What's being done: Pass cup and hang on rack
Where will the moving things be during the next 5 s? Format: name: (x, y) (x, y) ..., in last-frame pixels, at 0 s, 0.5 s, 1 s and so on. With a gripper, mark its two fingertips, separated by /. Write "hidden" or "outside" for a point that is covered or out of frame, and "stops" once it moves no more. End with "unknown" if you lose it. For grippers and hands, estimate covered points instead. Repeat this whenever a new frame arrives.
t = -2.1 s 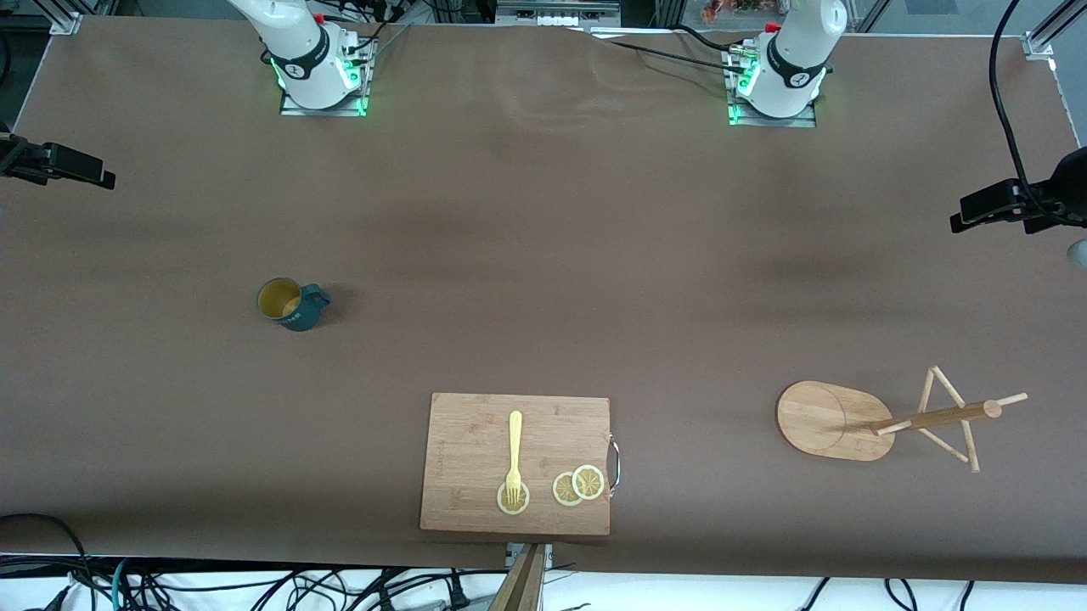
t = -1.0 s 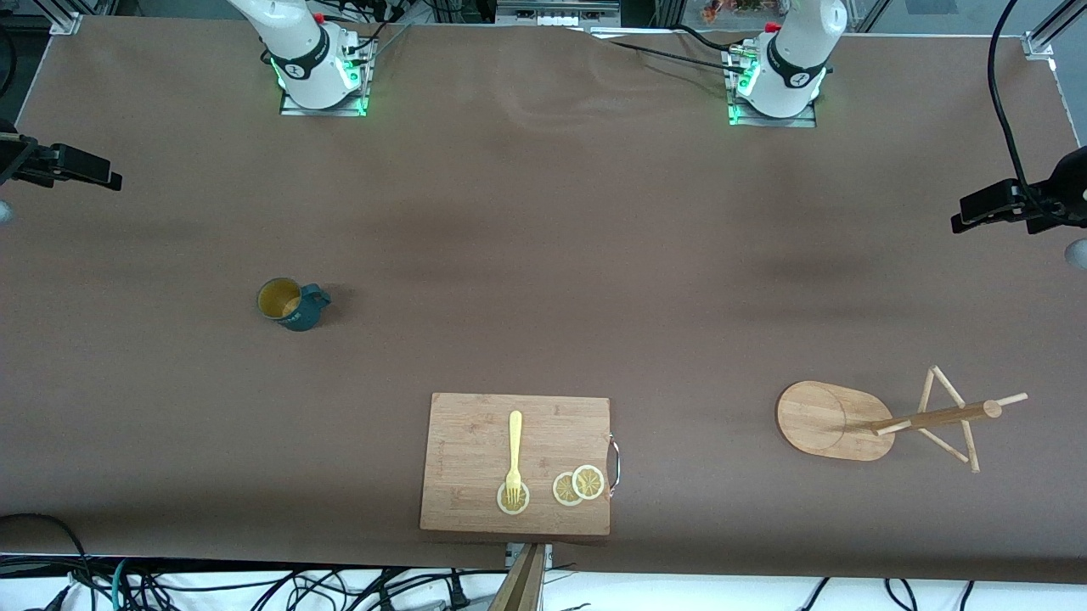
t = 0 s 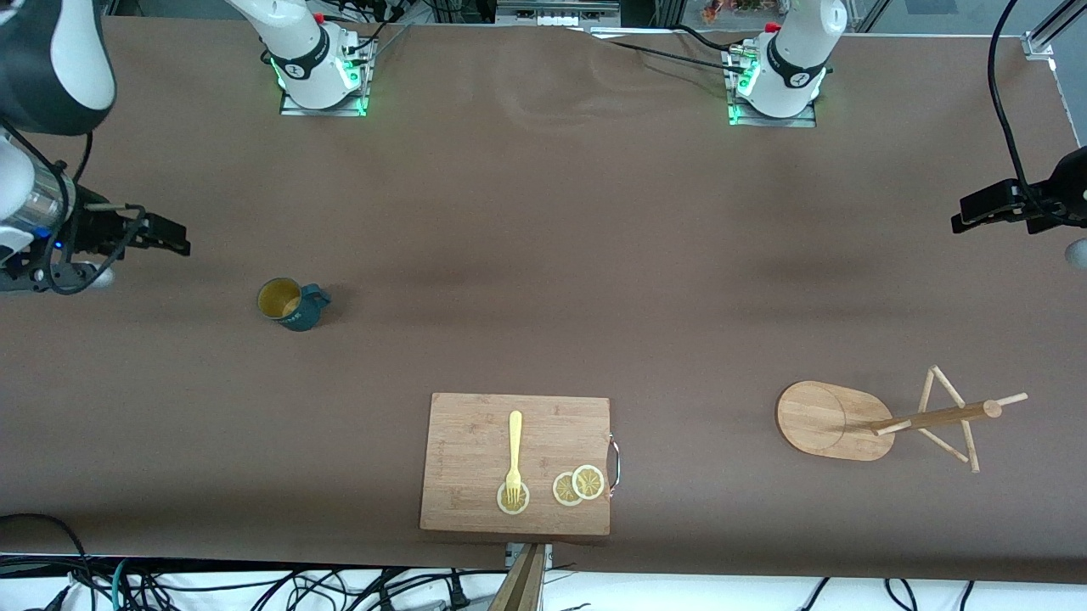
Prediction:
teal mug with yellow interior: (292, 304) (292, 304) (292, 304) (292, 304) (291, 303) (286, 303) (327, 296) (410, 286) (517, 282) (551, 291) (568, 289)
robot's left gripper: (955, 225)/(1024, 225) (955, 225)/(1024, 226) (955, 225)/(1024, 226) (955, 225)/(1024, 226) (955, 225)/(1024, 226) (955, 225)/(1024, 226) (955, 225)/(1024, 226) (956, 225)/(1024, 226) (956, 225)/(1025, 226) (955, 225)/(1023, 225) (911, 231)/(978, 235)
robot's right gripper: (123, 253)/(184, 250) (192, 316)/(245, 311) (227, 320)/(275, 309) (221, 319)/(269, 305) (241, 314)/(266, 306) (252, 312)/(254, 312) (253, 295)/(255, 295) (376, 281)/(377, 281) (486, 279)/(488, 279) (522, 289)/(524, 289) (539, 286)/(541, 286)

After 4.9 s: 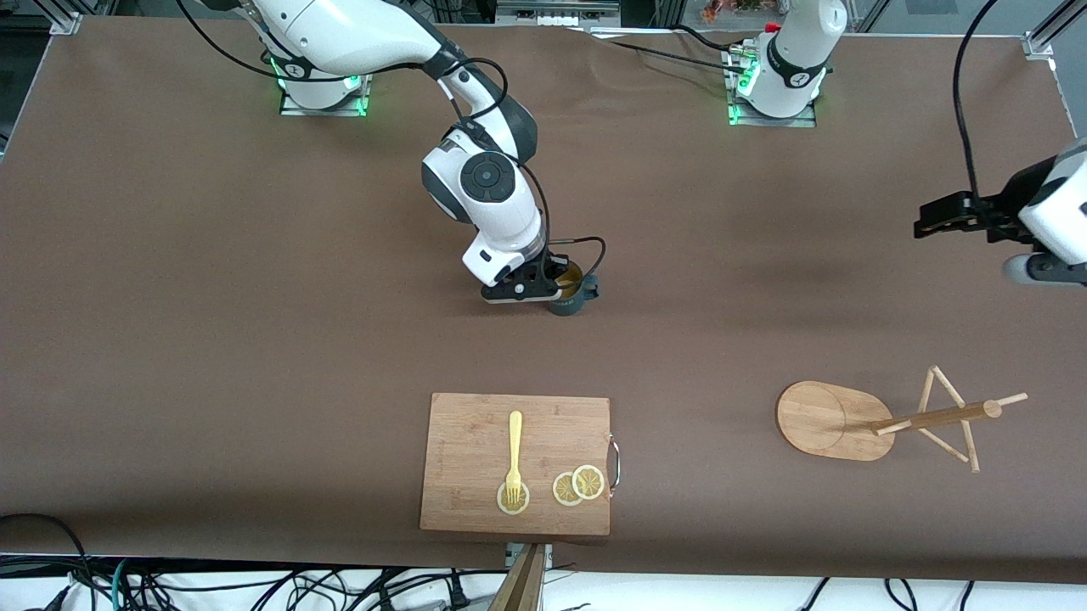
robot's left gripper: (919, 230)/(986, 234) (853, 220)/(913, 239) (797, 210)/(829, 253) (717, 238)/(730, 287) (676, 244)/(684, 293) (652, 256)/(658, 303) (621, 261)/(629, 303) (600, 266)/(607, 308) (593, 267)/(601, 309) (585, 268)/(594, 309) (583, 272)/(591, 308)
robot's right gripper: (538, 286)/(540, 285) (538, 288)/(554, 287) (500, 294)/(549, 294) (332, 298)/(390, 307) (182, 268)/(248, 271) (112, 246)/(178, 240) (56, 229)/(122, 225) (21, 195)/(91, 193) (31, 205)/(101, 202) (33, 212)/(103, 209) (34, 214)/(103, 211)

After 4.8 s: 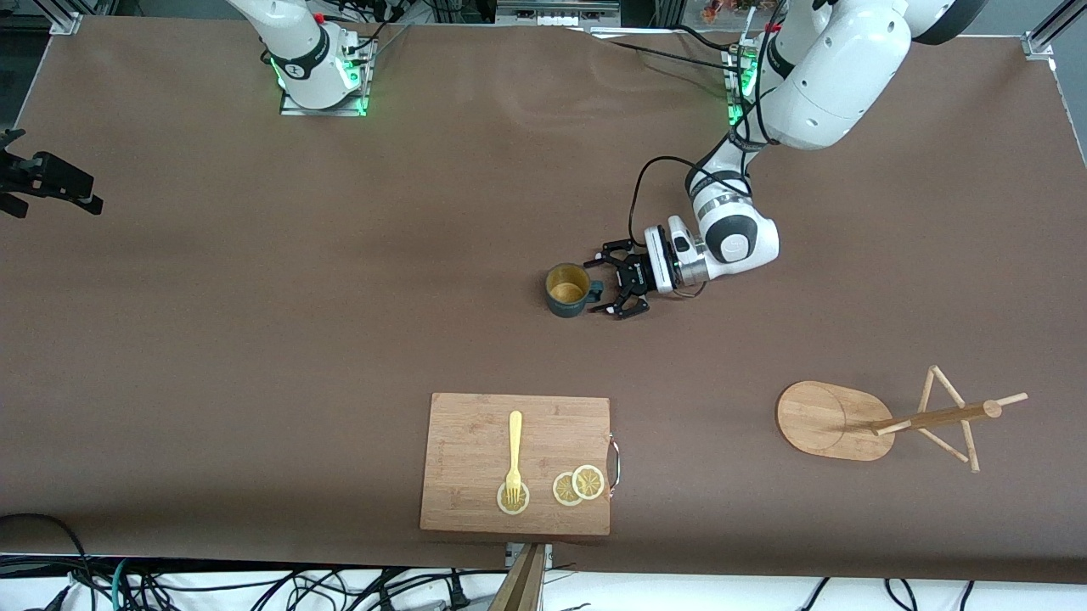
teal mug with yellow interior: (571, 290) (570, 291) (573, 300) (607, 308) (695, 288) (783, 273) (843, 280) (886, 306) (909, 337) (912, 353) (919, 365)
robot's left gripper: (584, 268)/(593, 309) (581, 283)/(585, 300) (585, 292)/(588, 301) (611, 293)/(614, 303) (707, 264)/(710, 273) (801, 242)/(802, 249) (857, 248)/(854, 251) (902, 275)/(893, 276) (929, 308)/(917, 308) (924, 324)/(913, 323) (929, 335)/(918, 334)
robot's right gripper: (27, 211)/(97, 208) (44, 216)/(112, 211) (54, 215)/(120, 209) (57, 215)/(122, 209) (62, 217)/(123, 211) stops

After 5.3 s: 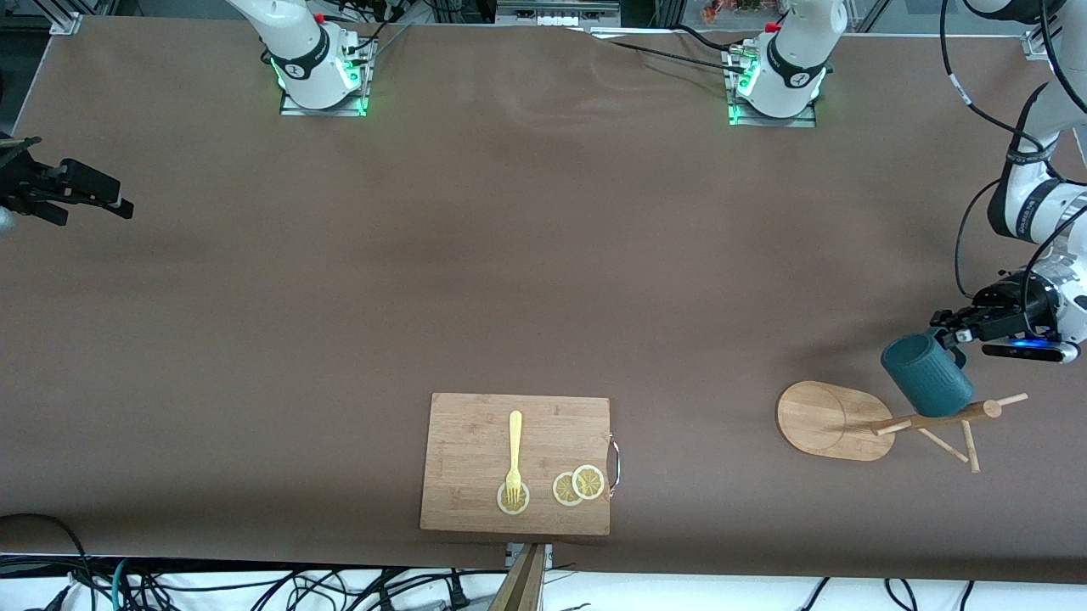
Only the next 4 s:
robot's left gripper: (939, 342)/(927, 341) (941, 353)/(929, 352) (954, 357)/(922, 354) (952, 322)/(915, 319) (943, 238)/(940, 239) (928, 239)/(961, 242) (910, 263)/(968, 265) (954, 241)/(1023, 246) (920, 230)/(992, 237)

